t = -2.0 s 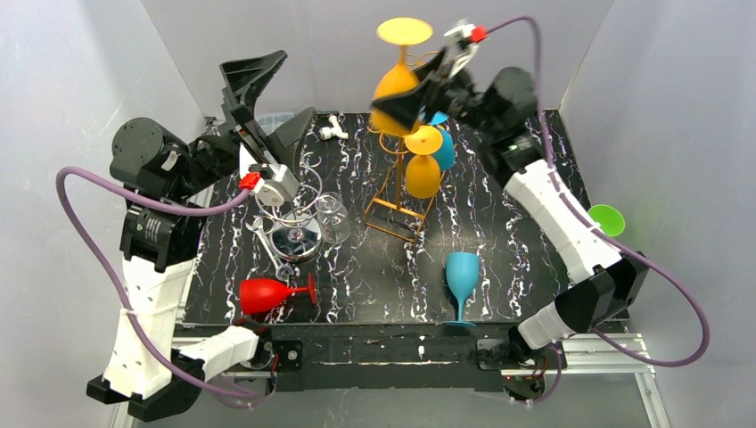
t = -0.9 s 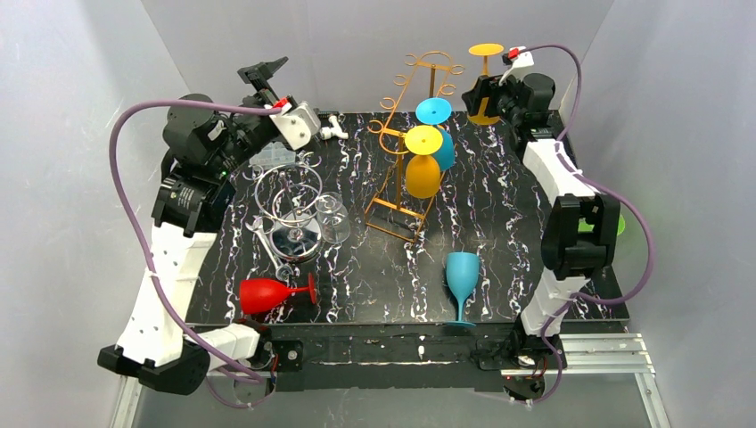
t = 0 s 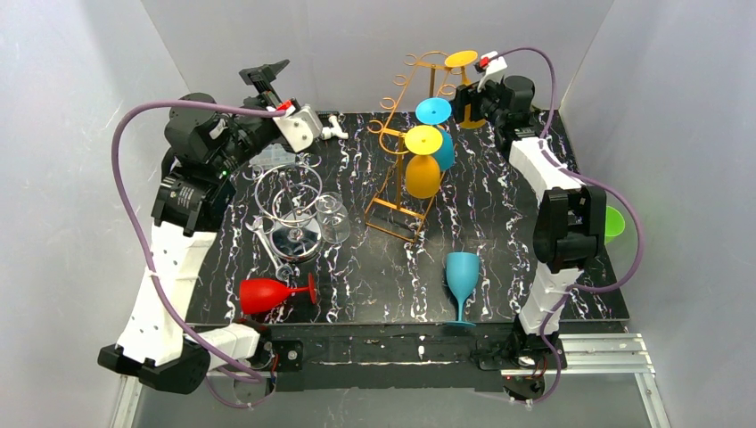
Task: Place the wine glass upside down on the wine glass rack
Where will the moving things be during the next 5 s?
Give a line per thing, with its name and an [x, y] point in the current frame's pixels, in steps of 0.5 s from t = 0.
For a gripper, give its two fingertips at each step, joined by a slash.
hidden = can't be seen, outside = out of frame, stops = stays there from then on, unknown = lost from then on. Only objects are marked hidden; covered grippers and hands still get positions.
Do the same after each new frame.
robot's right gripper: [449, 101]/[474, 92] [451, 103]/[476, 93] [449, 104]/[473, 93] [440, 106]/[462, 92] [436, 110]/[462, 95] [442, 108]/[469, 94] [464, 107]/[493, 96] [463, 109]/[490, 100] [472, 104]/[482, 101] [480, 104]/[508, 105] [476, 88]/[497, 96]

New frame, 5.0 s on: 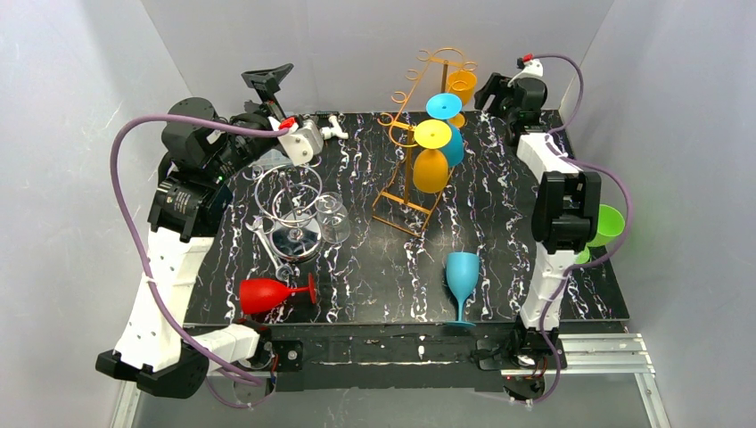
orange wine glass: [461, 93] [459, 93] [458, 93] [456, 97] [467, 96] [492, 86] [517, 76] [510, 68] [429, 66] [366, 77] [350, 100]
robot's left gripper: [294, 66]/[317, 113] [298, 72]/[318, 118] [300, 75]/[319, 120] [300, 75]/[319, 120] [295, 80]/[317, 125] [278, 81]/[310, 128] [293, 108]/[326, 149] [308, 64]/[337, 101] [336, 69]/[363, 88] [313, 80]/[323, 85] [311, 70]/[311, 70]
robot's right gripper: [478, 92]/[501, 98] [470, 80]/[488, 91] [468, 73]/[483, 83] [473, 85]/[474, 86] [501, 93]/[501, 93] [545, 69]/[545, 69] [619, 69]/[619, 69] [552, 56]/[552, 56] [441, 46]/[441, 46] [400, 63]/[400, 63] [366, 102]/[397, 75]

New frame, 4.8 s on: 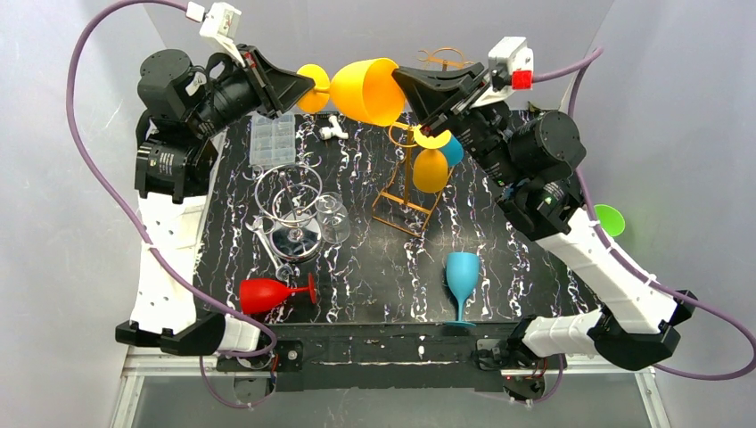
orange wine glass: [354, 92] [341, 114] [329, 135] [322, 155] [323, 164] [378, 125] [460, 92] [540, 74] [536, 81] [516, 94] [489, 110]
robot's left gripper: [315, 81]/[315, 81] [307, 70]/[307, 70] [302, 99]/[302, 99] [307, 118]/[307, 118] [312, 119]/[312, 120] [294, 74]/[321, 127] [363, 124]/[365, 168] [402, 140]/[397, 159] [406, 138]/[406, 139] [405, 138]/[405, 138] [393, 163]/[393, 163]
robot's right gripper: [396, 69]/[396, 69] [367, 148]/[397, 116] [369, 175]/[385, 136] [315, 177]/[321, 151] [301, 194]/[302, 172] [349, 152]/[358, 127] [451, 85]/[487, 74] [518, 79]/[553, 84] [503, 83]/[532, 86] [491, 102]/[519, 103] [464, 116]/[491, 109]

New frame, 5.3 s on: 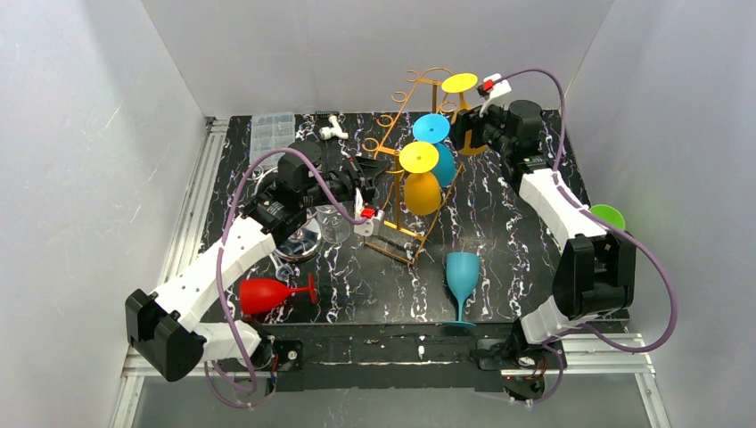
robot's left gripper: [393, 166]/[393, 166] [392, 167]/[392, 167] [391, 168]/[391, 168] [390, 168]/[390, 168] [390, 168]/[390, 168] [390, 169]/[390, 169] [390, 168]/[390, 168] [386, 150]/[382, 181] [357, 131]/[363, 170] [239, 72]/[284, 105] [234, 88]/[281, 122]
robot's right gripper: [447, 127]/[472, 116] [457, 125]/[484, 115] [452, 127]/[478, 117] [441, 127]/[467, 116] [441, 123]/[466, 112] [442, 128]/[471, 117] [457, 122]/[489, 111] [469, 124]/[503, 114] [397, 102]/[437, 82] [362, 132]/[397, 119] [395, 116]/[430, 112]

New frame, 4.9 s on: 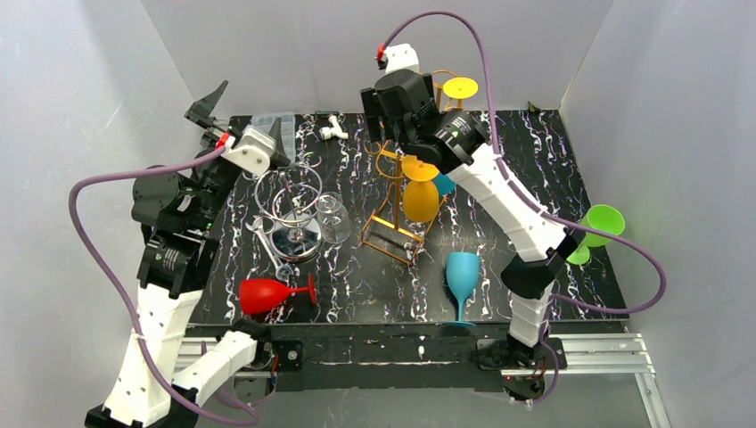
orange wine glass: [459, 117] [461, 117] [461, 115] [457, 108] [447, 98] [438, 88] stops
gold wire glass rack: [409, 167] [409, 167] [413, 165] [419, 161] [427, 156] [435, 150] [437, 149] stops
second orange wine glass: [421, 189] [422, 189] [428, 187] [442, 180] [464, 168] [485, 157] [484, 154] [481, 152] [480, 150] [480, 150] [487, 145]
blue wine glass: [438, 161] [441, 161] [445, 159] [450, 153] [457, 143] [464, 132] [465, 128] [465, 125] [465, 123] stops
robot's left gripper: [229, 82]/[278, 114] [243, 95]/[286, 131] [249, 98]/[290, 134] [254, 103]/[293, 141] [260, 102]/[297, 140] [267, 102]/[301, 140] [265, 103]/[300, 141] [267, 106]/[301, 145] [271, 118]/[301, 153] [270, 135]/[301, 166] [268, 134]/[299, 165]
robot's right gripper: [379, 121]/[417, 113] [396, 104]/[425, 103] [403, 107]/[421, 107] [414, 97]/[425, 96] [409, 99]/[417, 94] [406, 100]/[420, 85] [410, 85]/[439, 63] [394, 133]/[421, 120] [419, 125]/[446, 115] [425, 129]/[440, 123] [441, 120]/[446, 117]

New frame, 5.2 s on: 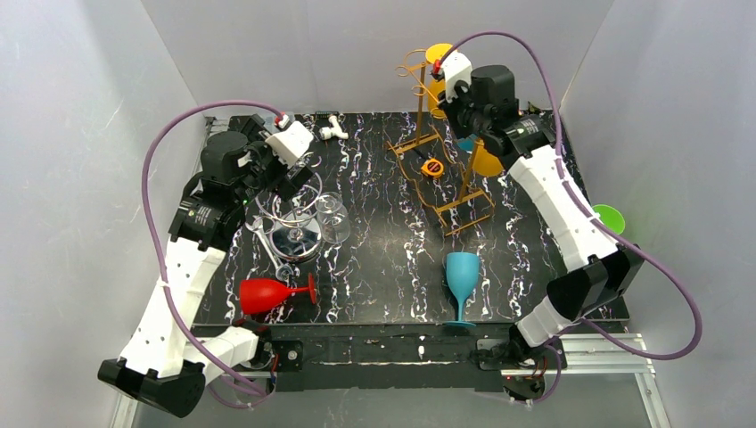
orange wine glass: [441, 83] [443, 81] [445, 80] [445, 80] [445, 81] [443, 82] [438, 86] [430, 93] [422, 100] stops
second orange wine glass: [491, 143] [501, 138] [506, 135] [506, 134] [509, 134] [507, 135] [507, 134] stops
robot's left gripper: [268, 136]/[299, 168] [264, 135]/[296, 167] [263, 133]/[296, 165] [262, 132]/[295, 164] [261, 130]/[294, 162] [259, 129]/[292, 162] [258, 129]/[291, 161] [257, 128]/[289, 161] [257, 127]/[289, 160] [248, 121]/[284, 153] [239, 123]/[279, 153]
robot's right gripper: [448, 118]/[453, 115] [460, 114]/[474, 98] [451, 105]/[483, 77] [409, 98]/[439, 81] [416, 99]/[443, 85] [423, 101]/[438, 91] [445, 105]/[453, 94] [438, 117]/[443, 103] [435, 121]/[450, 90] [441, 124]/[458, 92] [424, 191]/[444, 181]

